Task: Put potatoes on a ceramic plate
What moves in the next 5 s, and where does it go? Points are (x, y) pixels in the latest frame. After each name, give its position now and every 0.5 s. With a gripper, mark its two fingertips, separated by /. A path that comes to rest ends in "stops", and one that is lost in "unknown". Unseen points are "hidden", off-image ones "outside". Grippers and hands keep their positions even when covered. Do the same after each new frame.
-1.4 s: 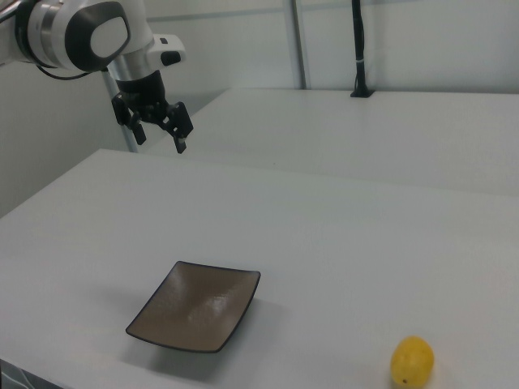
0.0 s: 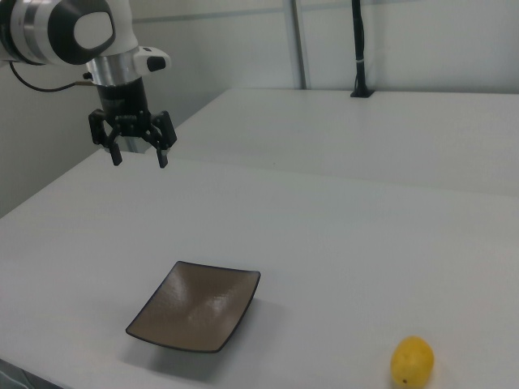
yellow potato: (412, 362) (412, 362) (412, 362) (412, 362) (412, 362) (412, 362) (412, 362) (405, 353) (387, 329) (351, 298) (276, 251)
gripper: (163, 167)/(121, 165) (186, 170)/(142, 173) (263, 187)/(212, 194) (349, 232)/(296, 239) (395, 296)/(340, 301) (428, 346)/(373, 348) (444, 363)/(390, 364) (439, 370)/(398, 369) (430, 367)/(394, 365) (376, 301)/(340, 300) (283, 242)/(248, 240)

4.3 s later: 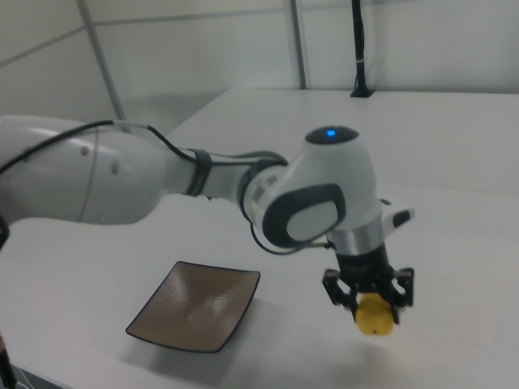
yellow potato: (375, 313) (299, 266) (223, 219) (194, 230) (184, 260) (188, 283) (192, 306) stops
gripper: (398, 323)/(362, 322) (314, 258)/(279, 256) (241, 219)/(209, 217) (199, 230)/(171, 227) (201, 274)/(176, 268) (206, 299)/(181, 293) (210, 314)/(182, 308) (215, 273)/(179, 267) (192, 176)/(156, 172) (160, 149)/(125, 142) (181, 146)/(145, 141)

